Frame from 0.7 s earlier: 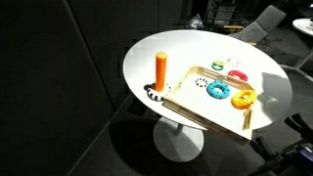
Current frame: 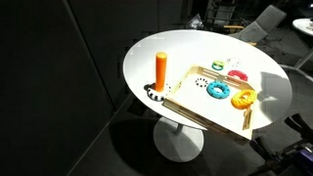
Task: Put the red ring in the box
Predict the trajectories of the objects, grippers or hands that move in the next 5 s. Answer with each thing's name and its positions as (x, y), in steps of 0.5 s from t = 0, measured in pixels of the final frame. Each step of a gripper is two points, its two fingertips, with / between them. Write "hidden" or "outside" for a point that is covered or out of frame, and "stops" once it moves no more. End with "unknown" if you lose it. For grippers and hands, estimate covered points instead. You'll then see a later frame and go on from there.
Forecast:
red ring: (238, 76) (238, 76) (238, 76) (238, 76) (238, 76) (238, 76) (238, 76) (238, 74) (235, 65) (231, 53) (226, 60)
robot gripper: outside outside (274, 47)/(291, 42) (259, 59)/(275, 53) (250, 67)/(264, 60) (243, 73)/(257, 66) (240, 75)/(250, 70) (240, 73)/(246, 70) (238, 64)/(242, 62) (234, 52)/(238, 51) (232, 49)/(239, 48)

